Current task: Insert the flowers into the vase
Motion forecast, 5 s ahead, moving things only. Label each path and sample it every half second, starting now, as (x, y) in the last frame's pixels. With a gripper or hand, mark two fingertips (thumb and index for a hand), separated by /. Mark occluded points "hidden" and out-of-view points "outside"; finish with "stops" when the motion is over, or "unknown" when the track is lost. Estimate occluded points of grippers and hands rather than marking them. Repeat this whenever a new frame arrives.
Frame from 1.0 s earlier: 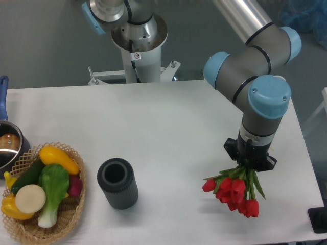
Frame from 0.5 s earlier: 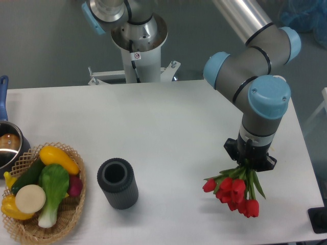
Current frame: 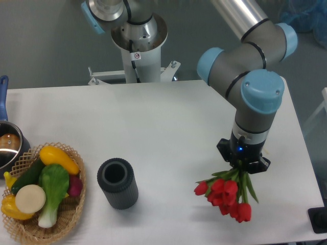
red tulip bouquet: (228, 193) (198, 200) (145, 197) (116, 183) (96, 165) (87, 159) (88, 162) (87, 165) (88, 169) (89, 173) (92, 182)
gripper: (239, 171)/(239, 171) (210, 178)/(210, 178) (167, 182)/(167, 182) (125, 175)/(125, 175) (102, 159)/(102, 159) (102, 154)/(102, 154) (101, 160)/(100, 159) (101, 163)/(101, 161) (101, 164)/(100, 162) (100, 167)/(99, 165) (104, 175)/(103, 174)

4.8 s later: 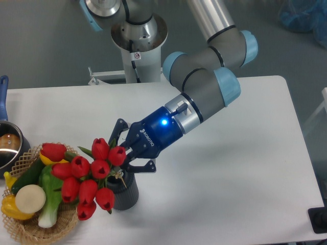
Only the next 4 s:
red tulip bouquet: (90, 177) (97, 192) (102, 192) (119, 178) (133, 161) (133, 146) stops
human hand: outside outside outside outside outside outside (36, 234)/(14, 223) (107, 243)/(83, 223) (150, 192)/(115, 176)
gripper: (102, 171)/(100, 169) (109, 184)/(108, 181) (114, 185)/(111, 180) (125, 179)/(119, 172) (159, 170)/(136, 144) (177, 155)/(152, 133) (224, 143)/(194, 127) (274, 145)/(244, 134) (296, 148)/(265, 138)

